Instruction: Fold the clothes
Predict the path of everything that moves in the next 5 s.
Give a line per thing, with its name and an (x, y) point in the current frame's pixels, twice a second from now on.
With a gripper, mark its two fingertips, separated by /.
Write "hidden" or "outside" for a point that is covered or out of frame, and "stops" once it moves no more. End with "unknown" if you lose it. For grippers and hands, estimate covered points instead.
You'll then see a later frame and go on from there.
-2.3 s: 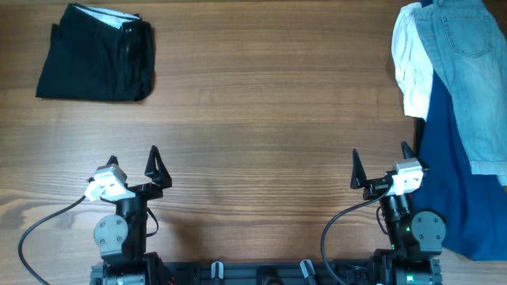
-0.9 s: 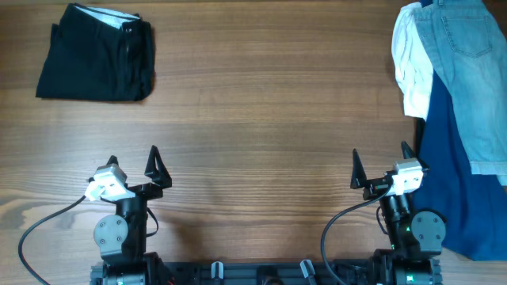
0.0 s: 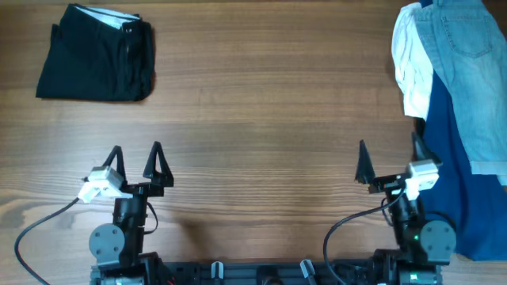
light blue denim shorts: (472, 78) (472, 78) (472, 78) (472, 78) (472, 78) (417, 90) (338, 109) (306, 120) (274, 131) (271, 118) (273, 107)
robot's left gripper: (118, 146)/(155, 143) (111, 87)/(149, 71) (134, 66)/(170, 53) (143, 65)/(179, 55) (145, 65)/(181, 55) (145, 51)/(176, 43) (79, 71)/(114, 52) (130, 69)/(169, 67) (185, 80)/(220, 88) (183, 78)/(219, 86) (180, 84)/(215, 91)
robot's right gripper: (363, 142)/(411, 133) (367, 17)/(415, 4) (420, 15)/(459, 9) (438, 50)/(465, 51) (444, 52)/(460, 53) (475, 23)/(475, 23) (237, 72)/(237, 72) (297, 65)/(326, 53) (303, 107)/(324, 103) (301, 79)/(318, 76) (272, 44)/(300, 36)

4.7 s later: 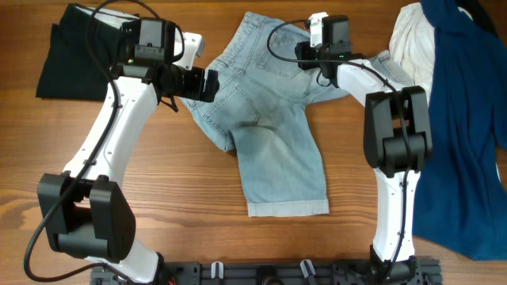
light blue denim shorts: (273, 111) (273, 105) (273, 105) (214, 127) (213, 127) (212, 128) (218, 132) (231, 131) (234, 131) (239, 127) (246, 125)
robot's left gripper: (183, 78)/(219, 86) (155, 96)/(191, 96) (176, 97)/(200, 99) (113, 130)/(130, 120) (119, 135)/(155, 117) (119, 135)/(155, 116) (119, 128)/(154, 109) (118, 124)/(154, 106) (123, 115)/(159, 101) (124, 108)/(159, 93) (110, 120)/(150, 101)
robot's right gripper: (296, 51)/(312, 47) (282, 41)/(314, 34) (301, 39)/(324, 36) (302, 43)/(325, 41) (286, 41)/(304, 37) (286, 42)/(288, 41) (321, 61)/(323, 61) (307, 107)/(331, 106) (305, 107)/(325, 107) (323, 52)/(340, 55) (332, 70)/(368, 75)

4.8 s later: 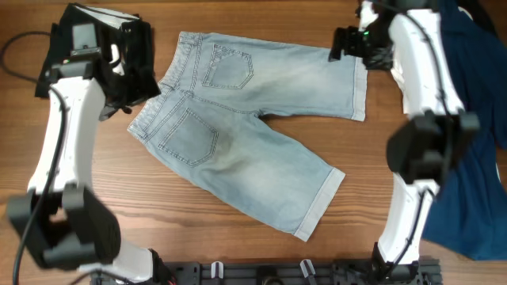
light blue denim shorts: (246, 125) (246, 125) (255, 122) (265, 120) (269, 119) (269, 119) (269, 119) (260, 113) (257, 112) (255, 109) (252, 107)
robot's left gripper: (120, 106)/(157, 90) (110, 127)/(150, 107) (115, 130)/(153, 111) (119, 141)/(157, 122) (145, 155)/(159, 132) (161, 147)/(167, 136) (166, 142)/(166, 142) (164, 160)/(164, 160) (150, 172)/(150, 171) (153, 135)/(153, 135) (136, 118)/(157, 90)
robot's right gripper: (330, 58)/(365, 66) (323, 147)/(357, 150) (331, 177)/(335, 178) (355, 140)/(383, 153) (345, 154)/(376, 177) (344, 168)/(371, 189) (336, 203)/(354, 220) (345, 193)/(346, 194) (392, 128)/(393, 129) (352, 80)/(353, 80) (311, 51)/(344, 55)

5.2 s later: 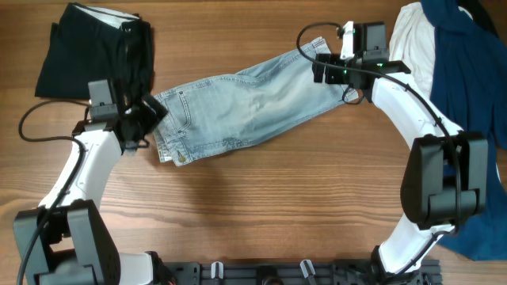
light blue denim shorts: (250, 107) (250, 111) (251, 114) (251, 115) (254, 119) (238, 117) (214, 102) (235, 101) (266, 90) (230, 99) (235, 98)
robot's left gripper: (140, 134)/(164, 108) (148, 150)/(177, 129) (147, 139)/(178, 123) (141, 135)/(172, 123) (172, 126)/(173, 126) (159, 117)/(160, 116) (138, 85)/(140, 85) (193, 73)/(195, 73) (239, 57)/(241, 57) (159, 73)/(161, 72) (171, 72)/(173, 72)
robot's right gripper: (314, 67)/(348, 67) (336, 116)/(336, 116) (333, 97)/(350, 101) (335, 105)/(335, 106) (337, 104)/(337, 104) (337, 94)/(339, 94) (314, 109)/(314, 109) (308, 109)/(308, 109) (322, 97)/(322, 97) (317, 99)/(317, 99) (304, 100)/(304, 100)

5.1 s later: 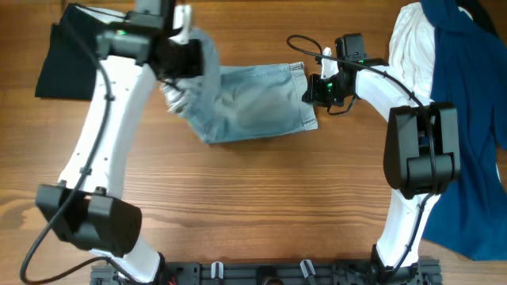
light blue denim shorts: (238, 97) (259, 96) (258, 96) (246, 93) (216, 79) (202, 76) (193, 75) (184, 75) hidden (52, 33) (65, 41)
robot's left gripper: (193, 64)/(194, 64) (273, 79)/(300, 79) (241, 102)/(276, 104) (221, 120)/(254, 126) (201, 68)/(237, 77) (235, 79)/(268, 88) (238, 85)/(257, 94) (223, 84)/(225, 85) (167, 14)/(170, 15) outside (95, 43)/(128, 60)
robot's right gripper: (304, 99)/(304, 99) (301, 96)/(303, 96) (345, 57)/(368, 69) (345, 59)/(368, 71) (345, 59)/(368, 71) (334, 62)/(358, 72) (334, 62)/(359, 71) (335, 61)/(360, 70) (335, 61)/(360, 70) (337, 64)/(363, 73) (338, 63)/(363, 72)

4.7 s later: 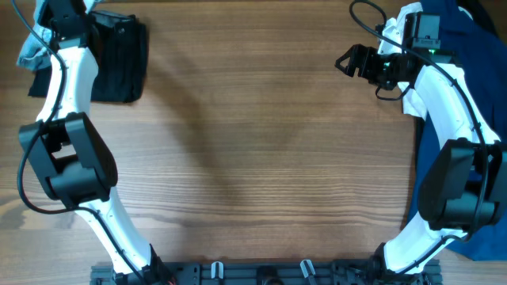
light blue denim shorts: (52, 33) (73, 46) (78, 48) stops
robot's left gripper: (55, 6)/(58, 8) (113, 51)/(151, 61) (125, 24)/(168, 28) (126, 24)/(168, 28) (126, 24)/(169, 28) (126, 24)/(169, 28) (127, 24)/(169, 28) (107, 11)/(156, 16) (73, 59)/(129, 58) (99, 137)/(146, 134) (113, 152)/(155, 147)
robot's right gripper: (337, 64)/(363, 73) (338, 63)/(363, 72) (352, 46)/(392, 41) (372, 45)/(422, 33) (359, 140)/(402, 133) (358, 148)/(399, 144) stops

